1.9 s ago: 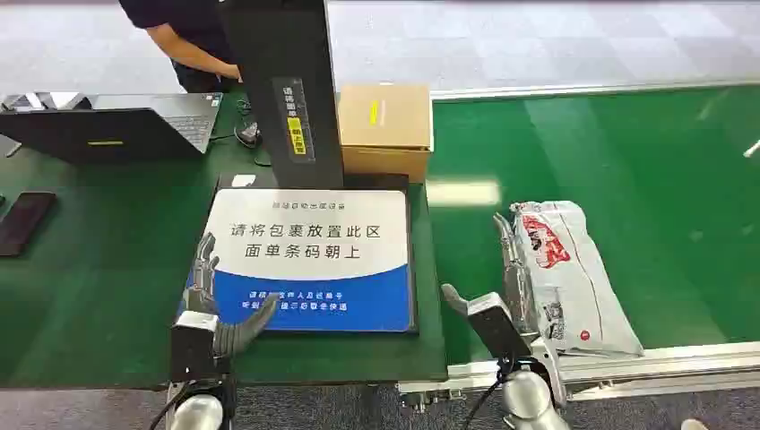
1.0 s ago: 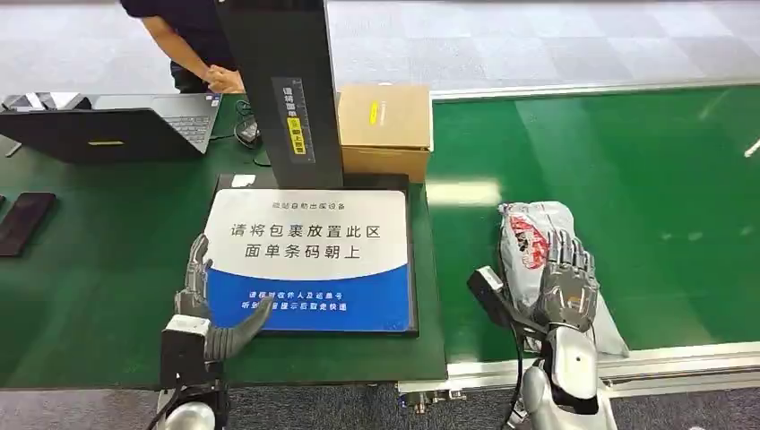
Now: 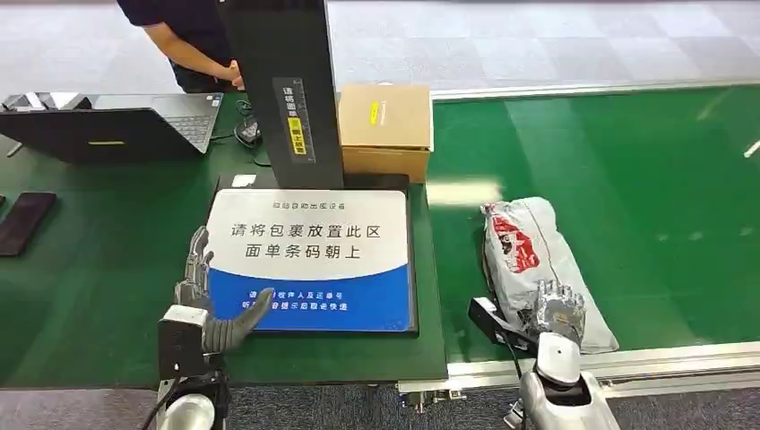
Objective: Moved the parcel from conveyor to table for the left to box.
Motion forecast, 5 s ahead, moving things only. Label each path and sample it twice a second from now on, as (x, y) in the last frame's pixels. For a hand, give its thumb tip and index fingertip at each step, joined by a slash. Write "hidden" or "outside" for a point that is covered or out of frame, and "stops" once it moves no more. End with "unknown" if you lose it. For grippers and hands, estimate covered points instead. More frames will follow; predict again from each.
white plastic parcel with red print: (541, 276) (541, 278) (540, 204) (463, 216) (385, 228) (322, 240) (316, 250) (315, 254) (315, 257) (316, 255) (315, 250)
left robot hand: (271, 290)/(203, 227) (272, 290)/(205, 226) (271, 295)/(204, 228) (276, 289)/(211, 223) (282, 284)/(217, 218) (286, 280)/(222, 213) (286, 280)/(222, 212) (292, 287)/(232, 215) (291, 292)/(252, 227) (288, 282)/(280, 232) (292, 265)/(289, 219)
right robot hand: (521, 314)/(541, 282) (519, 296)/(536, 282) (512, 249)/(532, 234) (451, 257)/(459, 225) (390, 265)/(387, 216) (338, 275)/(328, 210) (335, 286)/(344, 210) (380, 265)/(436, 181) (412, 254)/(497, 164) (421, 256)/(505, 166) (421, 257)/(505, 166)

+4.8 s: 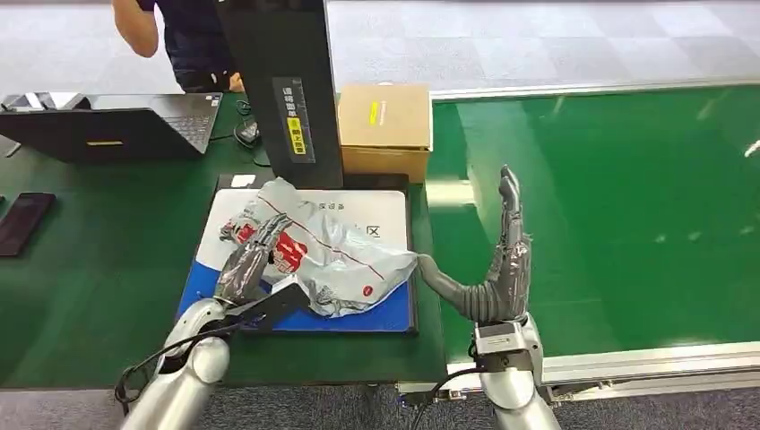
white plastic parcel with red print: (316, 253) (315, 247) (314, 240) (290, 228) (214, 203) (90, 164) (82, 164) (45, 152) (38, 210) (36, 231) (36, 235)
white plastic mailer bag: hidden hidden hidden hidden hidden hidden hidden (758, 190) (758, 195) (756, 201) (754, 206)
left robot hand: (292, 267)/(287, 217) (291, 260)/(291, 221) (289, 254)/(295, 225) (269, 247)/(267, 226) (203, 237)/(176, 222) (94, 225)/(46, 217) (84, 227)/(34, 219) (50, 174)/(12, 153) (37, 198)/(1, 175) (48, 210)/(0, 178) (131, 204)/(49, 173)
right robot hand: (422, 257)/(506, 166) (419, 257)/(503, 166) (417, 257)/(499, 165) (416, 257)/(497, 166) (417, 259)/(497, 169) (420, 261)/(503, 173) (420, 261)/(504, 172) (429, 259)/(520, 176) (426, 261)/(515, 177) (425, 262)/(513, 179) (419, 270)/(499, 183)

